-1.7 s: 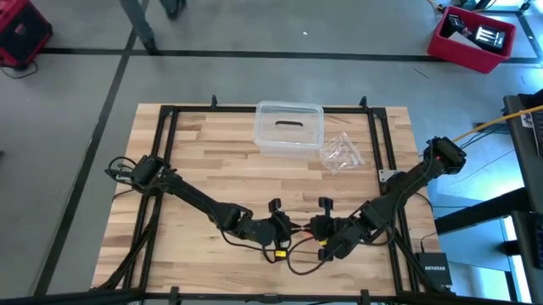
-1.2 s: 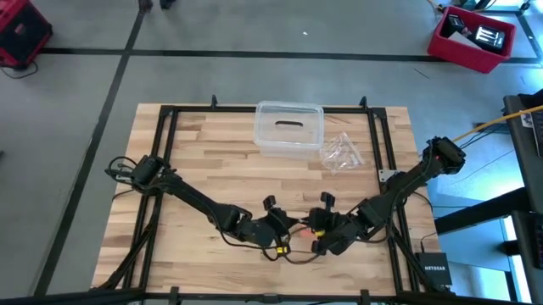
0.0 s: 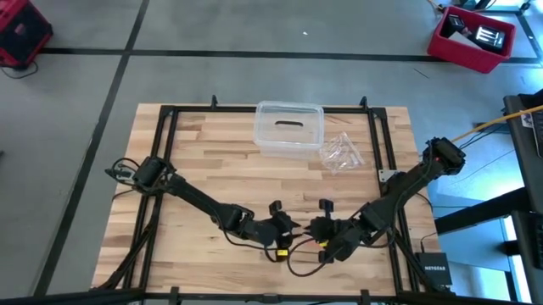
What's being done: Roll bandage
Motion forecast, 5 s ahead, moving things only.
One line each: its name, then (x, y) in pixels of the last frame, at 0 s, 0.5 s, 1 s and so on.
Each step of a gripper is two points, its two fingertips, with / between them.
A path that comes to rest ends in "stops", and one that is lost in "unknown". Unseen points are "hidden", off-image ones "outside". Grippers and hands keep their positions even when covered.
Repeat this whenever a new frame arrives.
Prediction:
robot's right gripper: (304, 232)/(305, 230) (300, 230)/(300, 227) (303, 235)/(303, 229) (298, 235)/(298, 228) (299, 233)/(299, 232) (305, 233)/(305, 232) (310, 232)/(310, 229) (304, 232)/(303, 225) (304, 236)/(303, 232) (306, 238)/(306, 237) (319, 239)/(319, 237)

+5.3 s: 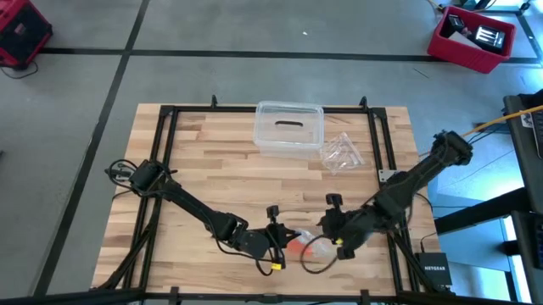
robot's left gripper: (301, 233)/(301, 233) (301, 233)/(301, 233) (301, 233)/(301, 233) (301, 233)/(301, 233) (301, 228)/(302, 235) (301, 221)/(301, 228) (304, 229)/(305, 237) stops
robot's right gripper: (320, 236)/(318, 226) (309, 239)/(308, 228) (309, 241)/(308, 236) (308, 239)/(308, 237) (308, 236)/(307, 234) (308, 236)/(307, 234) (308, 236)/(308, 234) (308, 235)/(307, 233) (307, 233)/(306, 231) (311, 235)/(310, 228) (306, 236)/(305, 227)

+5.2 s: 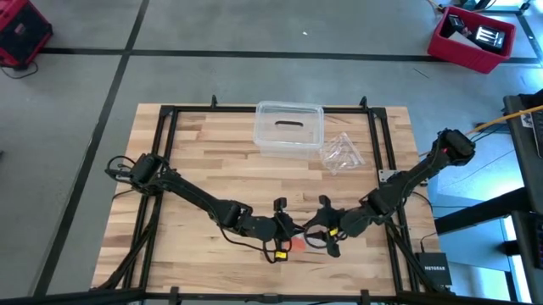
orange bandage in clear bag: (305, 242) (304, 241) (297, 236) (290, 231) (280, 232) stops
clear lid with black handle: (288, 124) (288, 124) (288, 124) (288, 124) (288, 124) (288, 124) (288, 122) (288, 121) (298, 143) (314, 182) (329, 213)
robot's left gripper: (305, 229)/(305, 229) (304, 229)/(304, 229) (302, 227)/(302, 227) (299, 223)/(299, 223) (275, 197)/(276, 209) (243, 161)/(245, 171) (242, 149)/(245, 160) (242, 153)/(245, 163) (241, 154)/(244, 164) (241, 160)/(245, 170) (242, 163)/(245, 172)
robot's right gripper: (305, 236)/(304, 227) (304, 232)/(304, 230) (314, 240)/(314, 238) (326, 247)/(325, 243) (306, 207)/(305, 192) (289, 141)/(293, 127) (284, 127)/(287, 115) (287, 121)/(287, 119) (298, 137)/(298, 134) (328, 197)/(328, 195) (327, 212)/(328, 210)

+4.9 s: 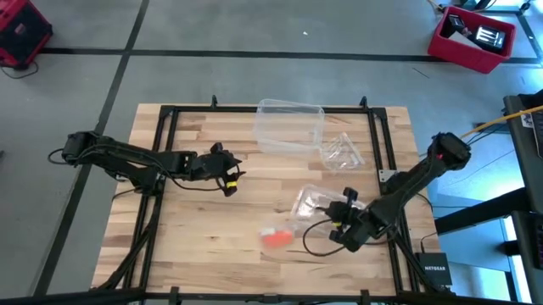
orange bandage in clear bag: (278, 234) (275, 225) (274, 225) (272, 224) (269, 223) (265, 221) (263, 220) (263, 221) (264, 220) (269, 216) (273, 211)
robot's left gripper: (242, 162)/(245, 172) (242, 163)/(245, 173) (250, 189)/(252, 199) (258, 202)/(260, 212) (258, 207)/(260, 217) (257, 204)/(257, 215) (247, 201)/(248, 212) (251, 197)/(251, 206) (258, 204)/(256, 213) (260, 211)/(260, 211) (269, 202)/(269, 202)
robot's right gripper: (326, 213)/(327, 210) (331, 216)/(333, 210) (303, 239)/(302, 224) (293, 225)/(293, 212) (274, 213)/(274, 201) (272, 232)/(271, 217) (274, 234)/(273, 219) (274, 234)/(273, 220) (275, 232)/(273, 218) (275, 231)/(274, 216) (301, 231)/(304, 215)

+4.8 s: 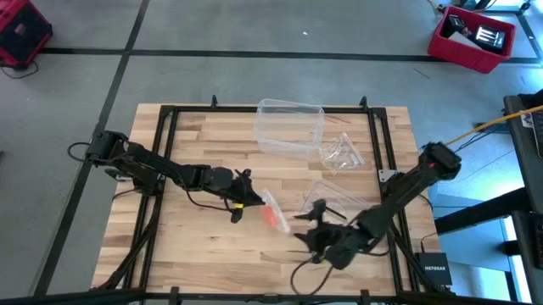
orange bandage in clear bag: (273, 212) (273, 211) (273, 210) (272, 208) (282, 193) (299, 150) (306, 132) (308, 128) (307, 132) (309, 134) (311, 135)
robot's left gripper: (264, 204)/(264, 204) (270, 201)/(270, 201) (270, 201)/(270, 201) (270, 200)/(270, 200) (266, 196)/(266, 198) (255, 190)/(254, 197) (254, 194)/(252, 201) stops
robot's right gripper: (292, 232)/(292, 216) (295, 231)/(299, 216) (276, 222)/(280, 209) (277, 216)/(278, 214) (284, 205)/(284, 205) (298, 158)/(298, 158) (311, 120)/(311, 120) (307, 128)/(307, 128) (309, 135)/(309, 135) (314, 135)/(314, 135) (317, 136)/(318, 135)

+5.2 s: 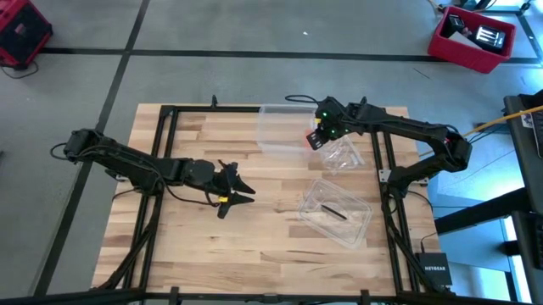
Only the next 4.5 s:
clear lid with black handle: (335, 213) (335, 213) (335, 213) (335, 213) (334, 212) (329, 209) (315, 202) (307, 171) (299, 141) (294, 126)
robot's left gripper: (255, 194)/(254, 201) (255, 194)/(254, 201) (253, 203)/(252, 210) (254, 208)/(253, 216) stops
robot's right gripper: (316, 137)/(320, 134) (314, 132)/(321, 127) (322, 175)/(325, 167) (334, 220)/(335, 211) (331, 215)/(332, 208) (331, 209)/(331, 208) (318, 202)/(318, 200) (312, 173)/(312, 171) (305, 134)/(306, 132) (293, 124)/(294, 122)

